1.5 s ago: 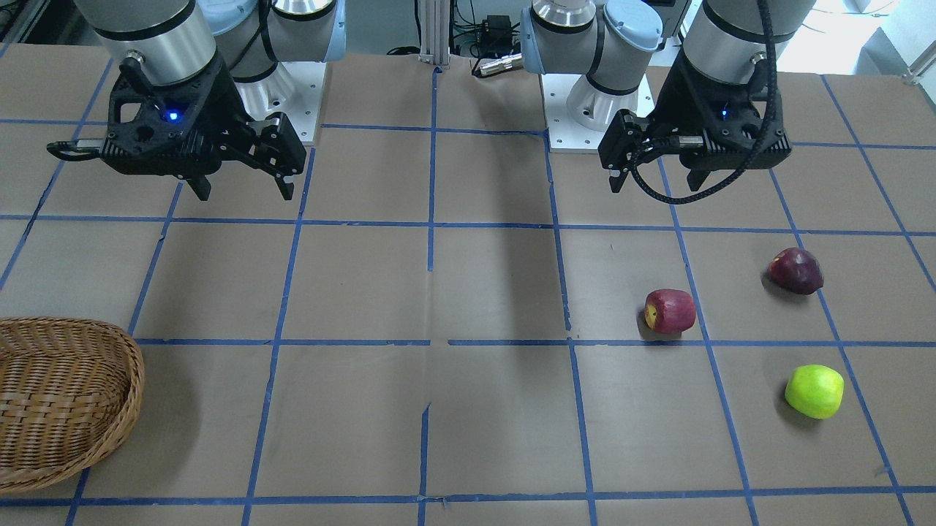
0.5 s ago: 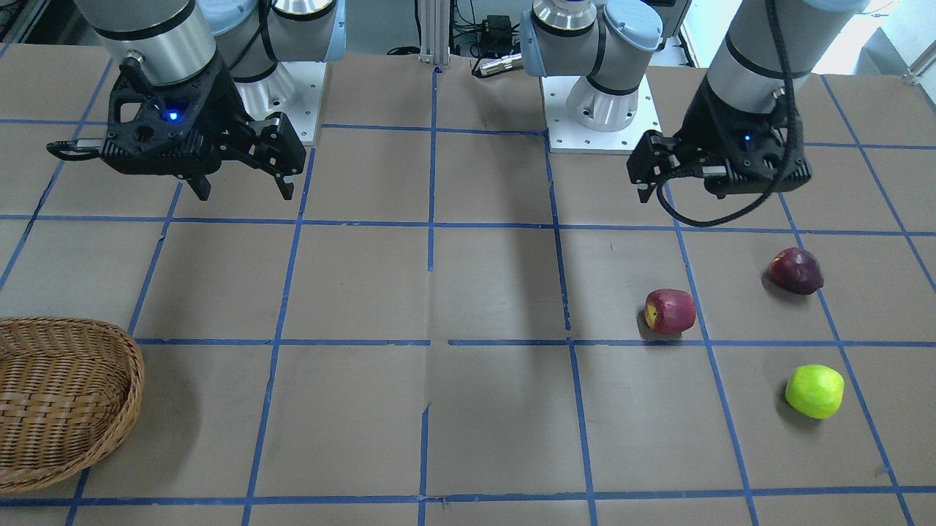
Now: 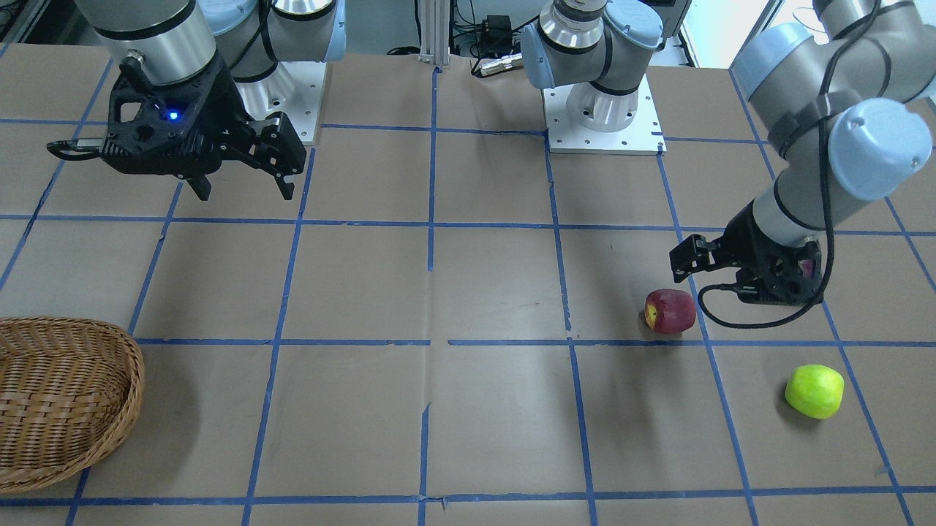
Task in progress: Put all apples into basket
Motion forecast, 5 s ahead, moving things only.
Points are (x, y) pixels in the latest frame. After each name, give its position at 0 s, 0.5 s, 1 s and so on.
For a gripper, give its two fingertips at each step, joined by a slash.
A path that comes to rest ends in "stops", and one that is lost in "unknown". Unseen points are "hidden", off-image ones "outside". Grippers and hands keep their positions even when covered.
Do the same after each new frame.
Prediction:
red apple: (670, 311) (670, 311) (670, 311) (665, 313) (648, 317) (604, 324) (521, 333) (438, 342) stops
robot's left gripper: (734, 279)/(677, 276) (716, 306)/(664, 301) (707, 303)/(659, 302) (694, 304)/(649, 306) (686, 311)/(653, 312) (601, 323)/(563, 323) (481, 335)/(443, 335) (455, 337)/(416, 336) (540, 342)/(483, 343) (763, 312)/(702, 308) (890, 259)/(842, 260)
robot's right gripper: (289, 195)/(214, 196) (288, 195)/(213, 196) (289, 196)/(214, 197) (290, 197)/(215, 198) (290, 197)/(215, 198) (291, 196)/(216, 197) (291, 196)/(216, 197) (291, 196)/(217, 197) (296, 213)/(223, 214) (382, 278)/(314, 280) (470, 314)/(410, 313)

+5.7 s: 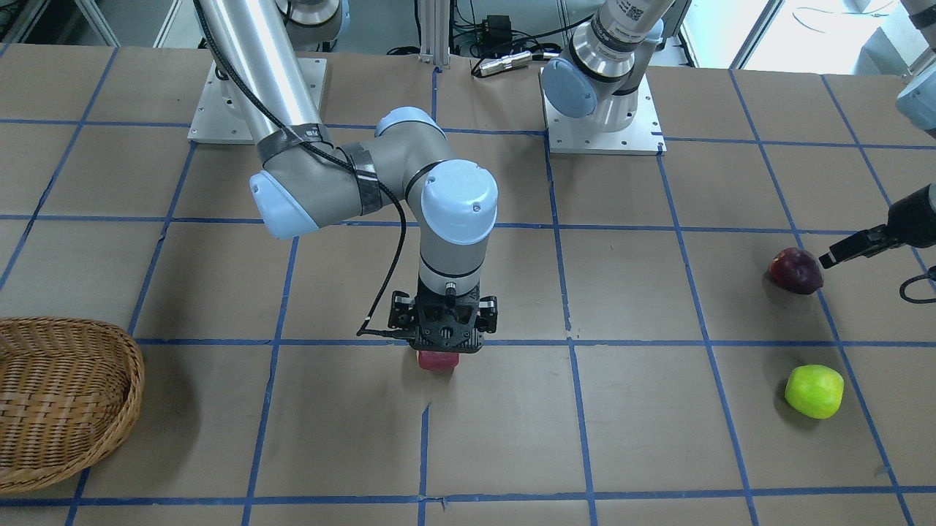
red apple: (437, 346) (437, 346) (437, 346) (367, 342) (304, 338) hidden hidden hidden (0, 370) stops
dark purple-red apple: (796, 270) (796, 270) (796, 270) (796, 270) (777, 275) (740, 285) (703, 295) (600, 306) (480, 319) (452, 327) (436, 334)
robot's left gripper: (857, 255)/(819, 266) (835, 259)/(801, 274) (823, 266)/(789, 281) (820, 264)/(786, 279) (814, 266)/(783, 279) (822, 258)/(789, 270) (750, 288)/(711, 294) (612, 314)/(567, 314) (498, 319)/(452, 314) (459, 325)/(413, 321) (478, 326)/(423, 324)
robot's right gripper: (468, 339)/(412, 336) (469, 345)/(415, 344) (460, 349)/(420, 348) (423, 339)/(380, 336) (234, 342)/(187, 334) (69, 339)/(24, 335) outside outside (2, 357)/outside (86, 347)/(23, 354) (214, 341)/(150, 341)

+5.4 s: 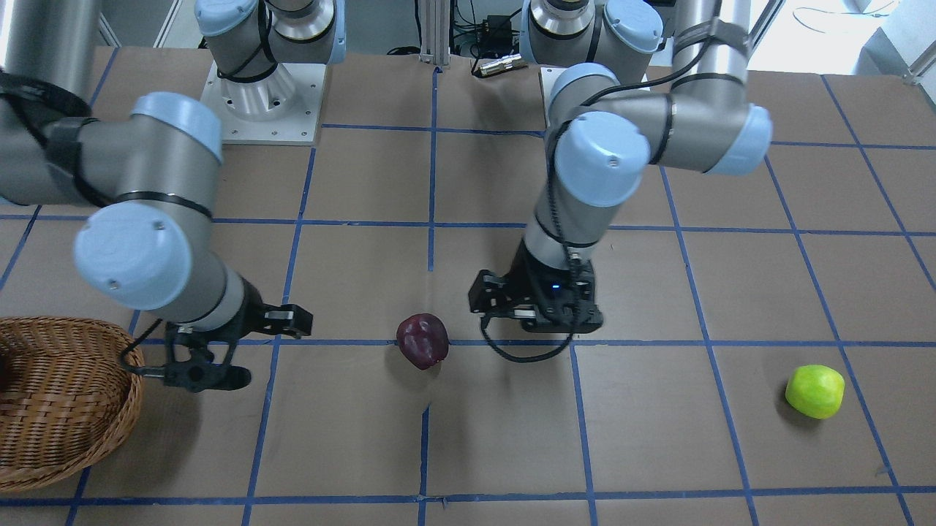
dark purple-red apple: (423, 340) (423, 340) (425, 339) (429, 336) (433, 334) (331, 346) (181, 364) (99, 370) (18, 376) (24, 373) (50, 369)
green apple: (815, 392) (815, 392) (815, 392) (815, 392) (815, 392) (819, 393) (819, 394) (682, 388) (546, 382) (458, 364) (434, 351)
robot's left gripper: (571, 321)/(511, 320) (778, 325)/(719, 317) (867, 356)/(805, 339) (865, 384)/(806, 360) (848, 395)/(794, 365) (835, 395)/(785, 366) (843, 396)/(799, 374) (742, 384)/(698, 367) (574, 376)/(529, 370) (466, 351)/(422, 351) (450, 339)/(400, 340)
robot's right gripper: (316, 328)/(255, 324) (421, 322)/(365, 324) (445, 334)/(392, 340) (467, 323)/(416, 331) (468, 324)/(422, 332) (414, 332)/(366, 335) (231, 360)/(179, 357) (92, 373)/(38, 374) (42, 381)/outside (42, 363)/outside (100, 345)/(35, 353)

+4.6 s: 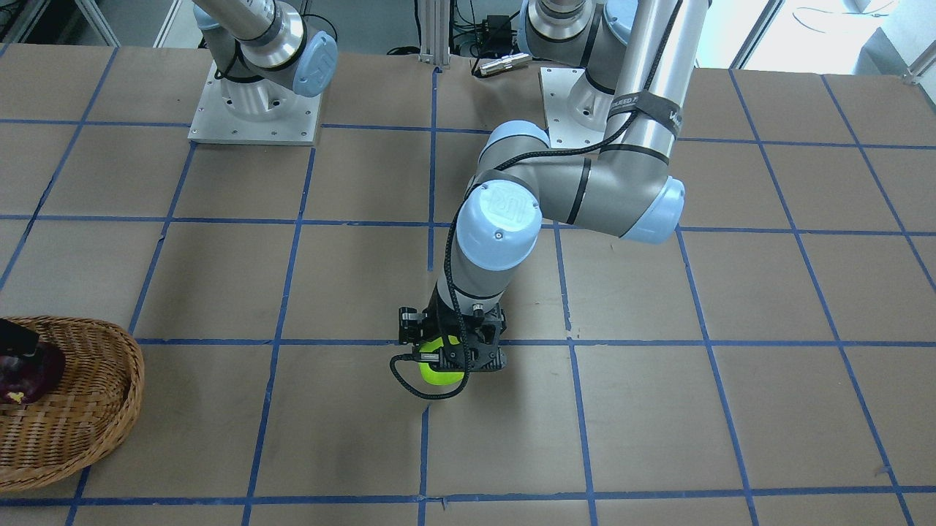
dark purple-red apple: (28, 373) (55, 368) (67, 366) (72, 366) stops
green apple: (443, 361) (432, 349) (428, 347) (426, 351) (426, 354) (412, 354) (378, 356) (345, 358) (172, 359) (65, 364) (34, 370)
robot's left gripper: (459, 348)/(415, 348) (454, 338)/(398, 339) (547, 345)/(487, 343) (678, 272)/(610, 268) (694, 209)/(623, 205) (687, 192)/(617, 191) (698, 195)/(628, 196) (711, 197)/(641, 194) (703, 199)/(633, 196) stops
robot's right gripper: (46, 358)/outside (120, 342)/(55, 351) (256, 331)/(192, 340) (424, 325)/(366, 330) (464, 338)/(409, 343) (455, 345)/(401, 349) (450, 348)/(403, 351) (399, 350)/(350, 350) (218, 356)/(164, 351) (67, 354)/(13, 353) (26, 354)/outside

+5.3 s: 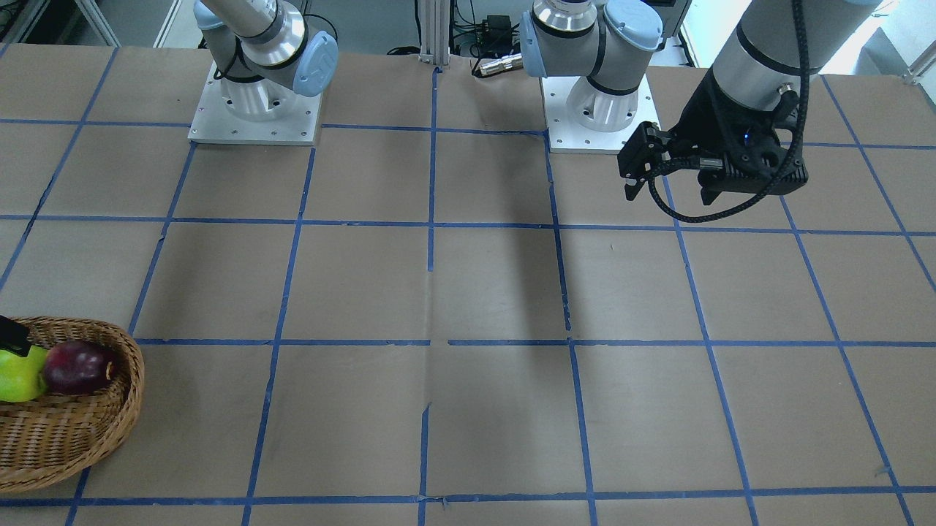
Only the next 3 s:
robot's right gripper: (29, 351)/outside (73, 326)/(6, 330) (232, 272)/(162, 278) (295, 205)/(221, 207) (290, 191)/(215, 192) (276, 178)/(200, 178) (272, 172)/(196, 172)

